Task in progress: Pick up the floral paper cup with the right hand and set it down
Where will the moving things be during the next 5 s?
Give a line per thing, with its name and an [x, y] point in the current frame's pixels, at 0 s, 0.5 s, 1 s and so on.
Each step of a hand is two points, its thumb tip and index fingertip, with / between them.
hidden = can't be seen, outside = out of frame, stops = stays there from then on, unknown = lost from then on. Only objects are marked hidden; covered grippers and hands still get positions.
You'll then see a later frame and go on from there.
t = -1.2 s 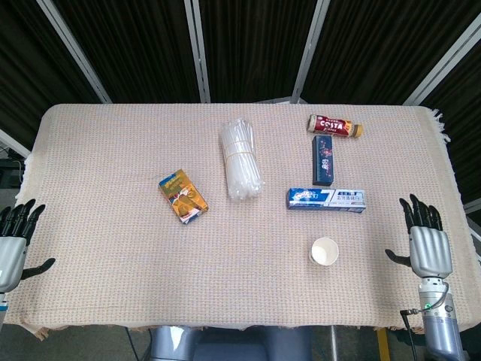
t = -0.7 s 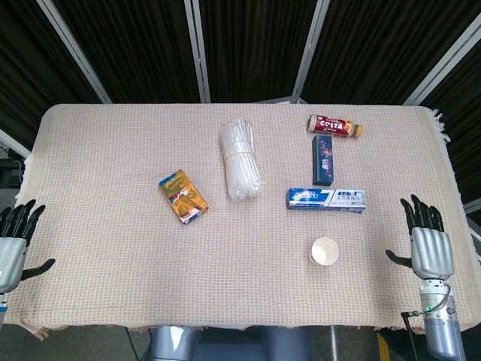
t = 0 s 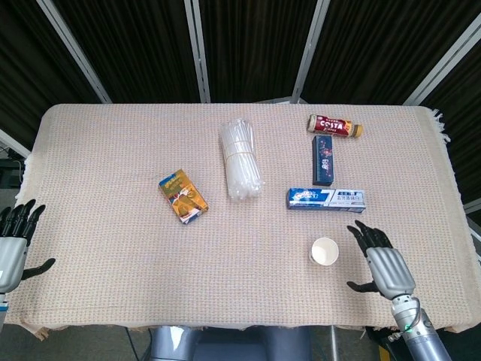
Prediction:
white floral paper cup: [324, 252] [324, 252] [323, 253] [320, 257] [317, 256] [311, 241] [322, 237] [341, 235] [349, 235] [349, 236] [349, 239]
right robot hand: [348, 283]/[348, 226] [337, 277]/[334, 231] [331, 273]/[329, 235] [324, 270]/[324, 243] [319, 266]/[321, 243] [311, 252]/[317, 231] [323, 249]/[332, 227] [343, 251]/[355, 215] [348, 247]/[355, 212] [344, 247]/[345, 220] [340, 249]/[342, 227]

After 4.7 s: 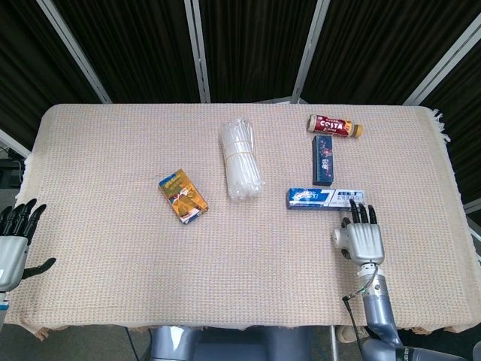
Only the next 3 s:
white floral paper cup: [349, 238] [349, 239] [327, 232] [320, 238] [325, 244] stops
right robot hand: [343, 250]/[343, 225] [339, 249]/[341, 228] [316, 240]/[327, 221] [310, 244]/[323, 228] [320, 248]/[337, 229] [327, 248]/[359, 211] [332, 230]/[371, 186]

